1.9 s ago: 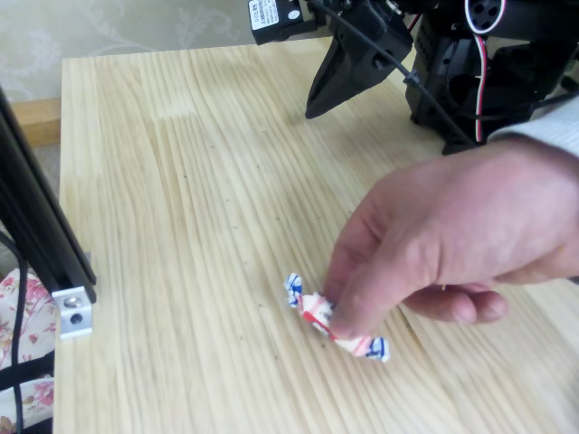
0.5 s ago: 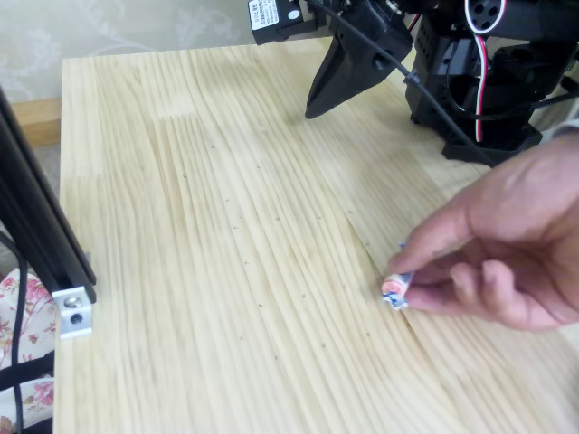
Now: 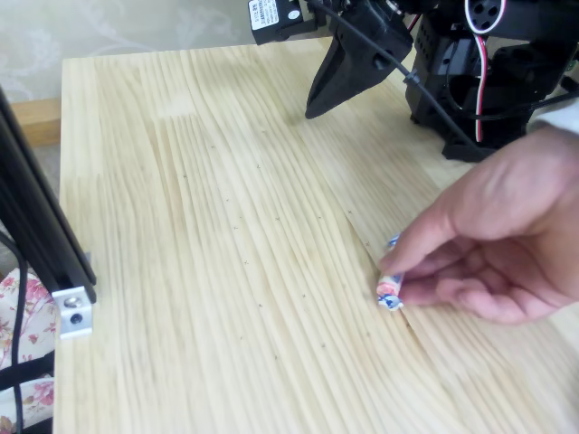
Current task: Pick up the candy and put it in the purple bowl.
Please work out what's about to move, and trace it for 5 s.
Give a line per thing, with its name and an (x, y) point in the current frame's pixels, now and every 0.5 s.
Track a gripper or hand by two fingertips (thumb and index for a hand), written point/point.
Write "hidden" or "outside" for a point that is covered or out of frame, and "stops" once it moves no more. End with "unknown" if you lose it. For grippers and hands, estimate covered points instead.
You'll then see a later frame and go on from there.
wrapped candy: (392, 274) (383, 274) (374, 275) (381, 270) (378, 267) (369, 265) (369, 265) (374, 266) stops
human hand: (384, 269)/(399, 293) (382, 270)/(365, 277) (380, 271)/(331, 260) (390, 269)/(356, 272) (440, 275)/(402, 274) (516, 286)/(464, 269) (507, 283)/(453, 261) (440, 270)/(394, 252) (401, 262)/(358, 246) outside (389, 274)/(356, 266)

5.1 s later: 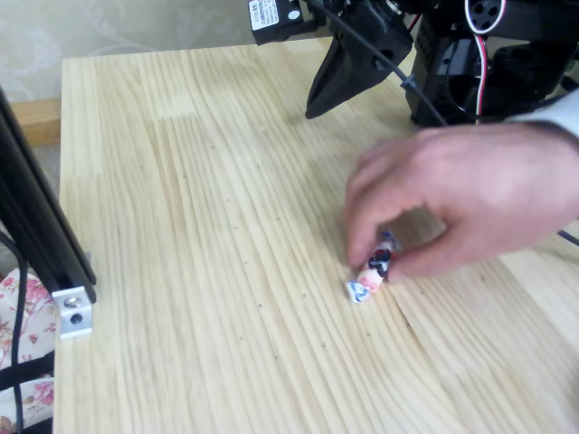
wrapped candy: (374, 268) (380, 272) stops
black robot gripper: (307, 118)/(308, 113) (307, 118)/(308, 113) (307, 118)/(309, 113) (307, 118)/(309, 114) (307, 119)/(309, 114) (307, 119)/(309, 115) (307, 118)/(309, 114) (307, 118)/(309, 113) (307, 118)/(308, 113) (309, 116)/(310, 111) (318, 109)/(317, 102)

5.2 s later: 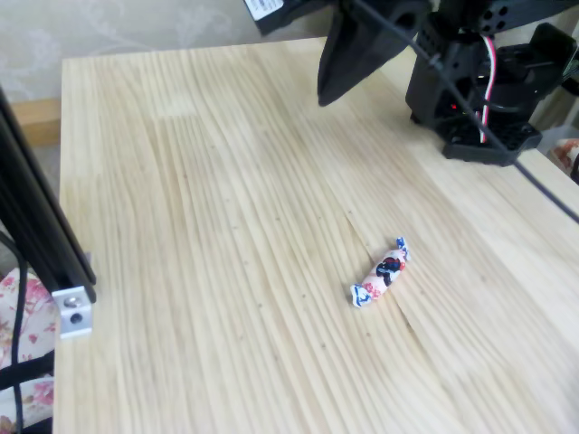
black robot gripper: (321, 106)/(319, 99) (366, 132)/(362, 123) (412, 157)/(405, 148) (446, 186)/(434, 174) (440, 223)/(412, 203) (433, 261)/(389, 233) (425, 285)/(373, 252) (417, 288)/(369, 256) (408, 290)/(366, 261) (398, 287)/(370, 266) (393, 285)/(373, 269)

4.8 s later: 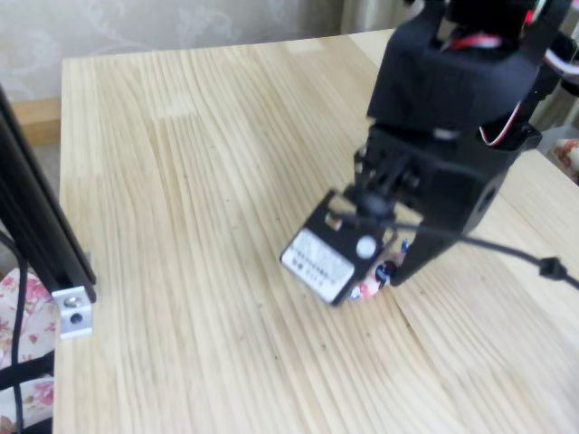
black robot gripper: (393, 285)/(373, 269) outside outside outside outside outside outside (287, 90)/(283, 80) (292, 105)/(291, 98) (297, 120)/(299, 115) (297, 120)/(299, 115)

